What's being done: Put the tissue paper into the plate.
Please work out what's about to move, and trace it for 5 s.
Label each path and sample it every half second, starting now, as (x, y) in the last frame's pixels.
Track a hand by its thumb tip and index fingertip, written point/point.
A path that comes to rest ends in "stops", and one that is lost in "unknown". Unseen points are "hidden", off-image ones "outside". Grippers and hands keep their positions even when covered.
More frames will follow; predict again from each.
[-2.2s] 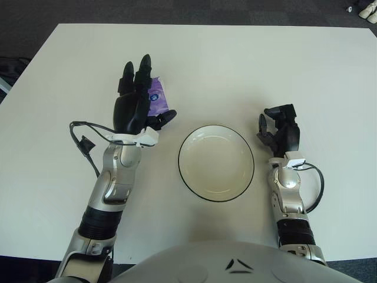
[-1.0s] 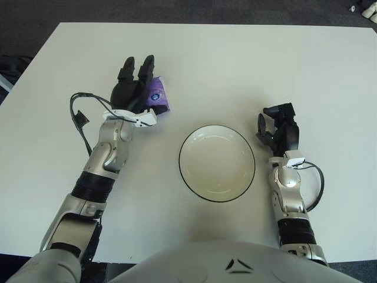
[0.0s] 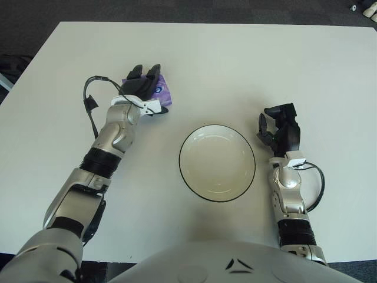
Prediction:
purple tissue pack: (147, 92) (149, 91) (152, 91) (153, 91) (155, 90) (155, 89) (154, 89) (156, 88) (160, 88) (165, 88) (175, 91)
left robot hand: (167, 110)/(158, 65) (169, 110)/(162, 65) (171, 110)/(166, 66) (171, 110)/(168, 67) (170, 107)/(170, 71) (169, 105)/(172, 73) (168, 104)/(172, 73) (169, 104)/(172, 72) (172, 104)/(173, 71) (176, 103)/(174, 71) (183, 107)/(185, 72)

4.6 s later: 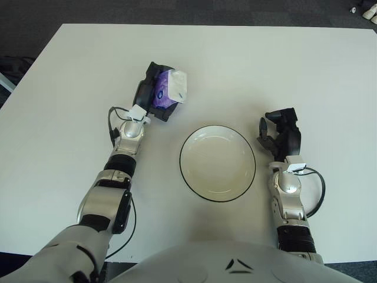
purple tissue pack: (166, 88) (177, 91) (188, 94) (198, 100) (204, 110) (207, 131) (208, 135) (207, 136) (207, 136) (211, 133) (214, 131)
white plate with dark rim: (217, 163) (217, 163) (217, 163) (217, 163) (217, 163) (217, 163) (216, 159) (214, 154) (212, 149) (215, 149) (218, 150)
left robot hand: (177, 103)/(174, 71) (184, 108)/(187, 73) (192, 113)/(200, 74) (198, 120)/(211, 80) (200, 132)/(221, 91) (198, 151)/(228, 113) (197, 156)/(231, 125) (196, 157)/(233, 134) (196, 158)/(234, 143) (201, 157)/(239, 139) (208, 159)/(242, 131)

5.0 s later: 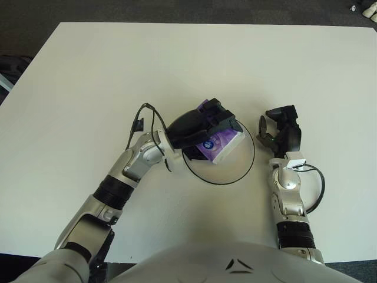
white plate with dark rim: (218, 150) (221, 150) (221, 150) (221, 150) (221, 150) (221, 150) (221, 150) (219, 145) (218, 140) stops
left robot hand: (208, 159)/(242, 131) (215, 162)/(247, 116) (216, 163)/(246, 107) (215, 162)/(245, 103) (214, 161)/(244, 100) (212, 159)/(244, 101) (208, 158)/(246, 104) (204, 154)/(246, 109) (199, 150)/(247, 115) (198, 151)/(246, 119) (198, 150)/(246, 120)

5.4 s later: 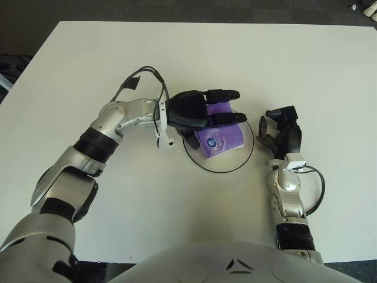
left robot hand: (197, 147)/(246, 118) (195, 134)/(245, 98) (194, 129)/(241, 81) (185, 105)/(213, 48) (172, 95)/(191, 52) (159, 84)/(170, 56) (152, 80)/(158, 61) (153, 85)/(158, 67) (155, 88)/(160, 71) (158, 91)/(166, 77) (161, 94)/(173, 84)

